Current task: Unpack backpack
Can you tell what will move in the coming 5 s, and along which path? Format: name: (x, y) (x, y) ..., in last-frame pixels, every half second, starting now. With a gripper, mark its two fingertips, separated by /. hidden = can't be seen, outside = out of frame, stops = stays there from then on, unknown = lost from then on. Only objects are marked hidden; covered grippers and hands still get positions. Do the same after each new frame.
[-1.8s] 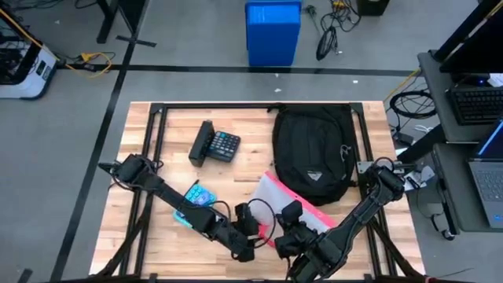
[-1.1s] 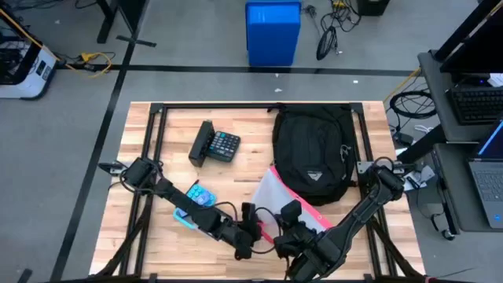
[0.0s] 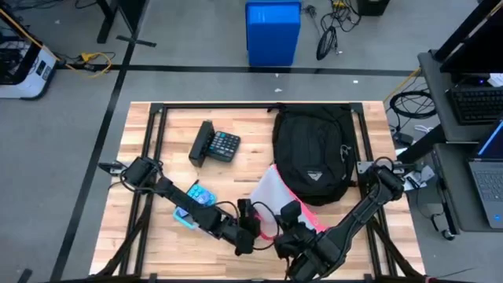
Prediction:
translucent mesh pouch with pink trim: (284, 209) (282, 208) (280, 208) (280, 208) (280, 208) (282, 208) (283, 208) (283, 208) (284, 210) (286, 220) (287, 222)
left gripper: (273, 220)/(270, 216) (271, 216)/(268, 212) (268, 214)/(266, 210) (267, 213)/(265, 209) (268, 214)/(265, 210) (269, 214)/(267, 210) (271, 215)/(268, 211) (271, 215)/(269, 211) (266, 218)/(264, 214) (236, 226)/(233, 222) (208, 208)/(200, 204)

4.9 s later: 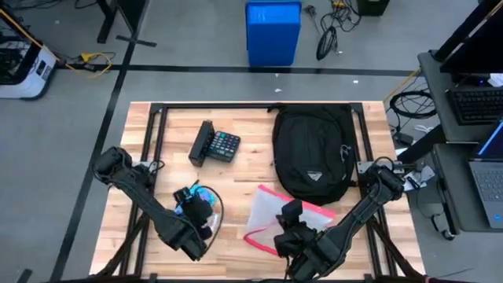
translucent mesh pouch with pink trim: (287, 222) (287, 222) (287, 222) (287, 222) (287, 223) (287, 223) (285, 220) (284, 216) (284, 212) (281, 208) (277, 205)
small periwinkle-blue stationery item: (186, 208) hidden hidden hidden hidden (191, 197) stops
left gripper: (208, 209)/(201, 206) (207, 203)/(197, 199) (207, 200)/(195, 194) (207, 200)/(195, 195) (207, 200)/(196, 194) (207, 199)/(196, 193) (219, 211)/(209, 205) (239, 225)/(234, 222) (252, 221)/(249, 217) (259, 213)/(256, 209) (250, 216)/(247, 209)
right gripper: (277, 230)/(281, 226) (277, 230)/(281, 226) (277, 230)/(281, 226) (277, 230)/(281, 226) (277, 230)/(281, 226) (277, 229)/(280, 225) (275, 225)/(278, 222) (273, 222)/(276, 219) stops

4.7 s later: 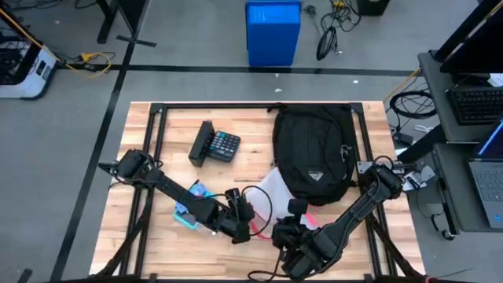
left gripper: (260, 208)/(257, 204) (243, 222)/(240, 211) (225, 227)/(220, 211) (209, 203)/(193, 190) (209, 204)/(193, 191) (207, 206)/(191, 194) (205, 207)/(190, 195) (203, 206)/(191, 197) (203, 205)/(192, 198) (202, 205)/(193, 198) (204, 205)/(196, 199)
right gripper: (276, 224)/(279, 221) (272, 219)/(276, 216) (270, 215)/(273, 212) stops

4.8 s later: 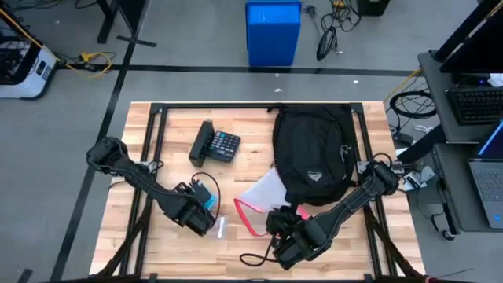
small pink stationery item: hidden hidden hidden (229, 222) (253, 214) (257, 214) stops
left gripper: (202, 204)/(194, 198) (207, 206)/(200, 200) (213, 208)/(206, 201) (232, 226)/(226, 216) (256, 219)/(251, 209) (255, 230)/(250, 215) (253, 240)/(248, 221) (225, 236)/(213, 217) (220, 235)/(205, 221) (221, 235)/(209, 221) (222, 232)/(214, 222)

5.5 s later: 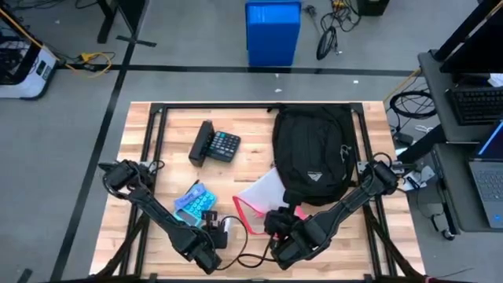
small clear plastic case: (222, 226) (247, 226) hidden (258, 223) (256, 224) hidden hidden (256, 223) stops
left gripper: (225, 231)/(217, 222) (243, 233)/(237, 224) (256, 229)/(251, 220) (265, 223)/(258, 212) (252, 228)/(246, 219) (261, 226)/(257, 221) (253, 222)/(248, 218) (236, 216)/(230, 211) (208, 195)/(199, 188) (188, 177)/(177, 166) (194, 198)/(181, 188)

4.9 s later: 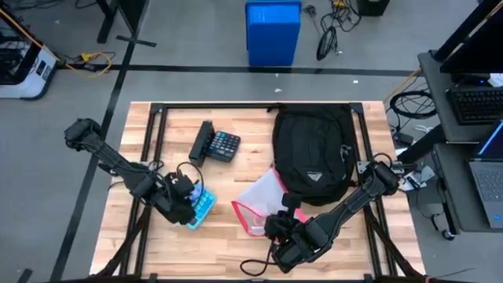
small periwinkle-blue stationery item: (189, 197) (189, 197) (189, 197) (190, 197) (192, 195) (215, 213) (239, 224) (256, 224) hidden (262, 234) (262, 235)
left gripper: (194, 197)/(182, 188) (194, 201)/(181, 191) (192, 202)/(182, 193) (191, 202)/(184, 195) (193, 200)/(186, 193) (212, 220)/(208, 211) (237, 230)/(233, 222) (259, 229)/(256, 221) (265, 234)/(263, 223) (233, 233)/(229, 221) (209, 232)/(200, 221)

